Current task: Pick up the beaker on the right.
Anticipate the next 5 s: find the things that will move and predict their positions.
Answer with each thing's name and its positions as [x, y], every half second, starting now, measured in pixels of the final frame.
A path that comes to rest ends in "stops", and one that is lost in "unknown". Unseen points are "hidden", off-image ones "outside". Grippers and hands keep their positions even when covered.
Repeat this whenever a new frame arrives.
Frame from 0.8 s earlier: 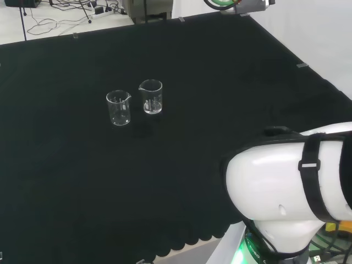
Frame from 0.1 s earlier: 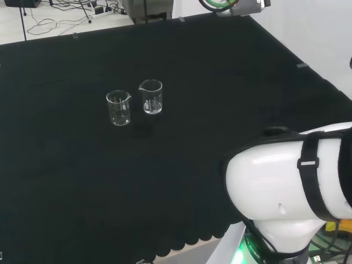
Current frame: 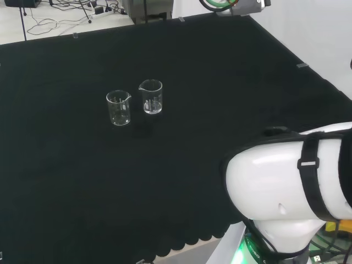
robot's hand: outside outside outside [188, 13] [182, 19] [175, 37] [173, 55] [170, 65] [168, 71] [166, 73] [161, 79]

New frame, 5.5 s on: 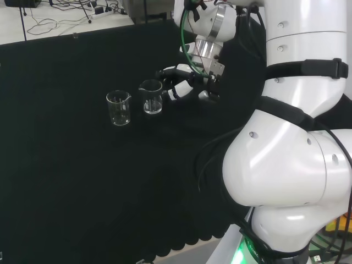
robot's hand: [159, 84] [156, 83] [151, 84] [155, 85] [154, 85] [152, 85] [149, 85] [147, 87] [147, 87] [145, 88] [146, 92]

